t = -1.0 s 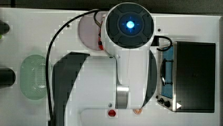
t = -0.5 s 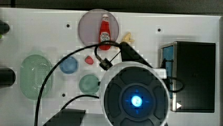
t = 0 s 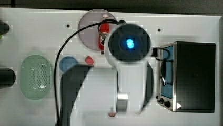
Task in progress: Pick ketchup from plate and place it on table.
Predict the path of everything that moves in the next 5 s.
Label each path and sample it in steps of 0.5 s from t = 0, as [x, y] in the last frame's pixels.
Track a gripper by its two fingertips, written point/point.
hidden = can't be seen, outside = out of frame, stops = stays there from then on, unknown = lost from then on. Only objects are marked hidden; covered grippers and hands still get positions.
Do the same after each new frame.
gripper: [126, 64]/[110, 49] [117, 58]/[104, 47] [113, 50]/[98, 45] [112, 41]/[98, 39] [112, 39]/[98, 38] [111, 36]/[99, 36] [109, 36]/[100, 36] [112, 35]/[101, 34] [123, 33]/[108, 31] [128, 66]/[115, 63] [127, 81]/[116, 78]

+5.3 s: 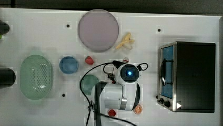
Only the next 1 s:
gripper: [126, 82]/[115, 79] [127, 80]/[113, 76] [130, 76]/[114, 66]

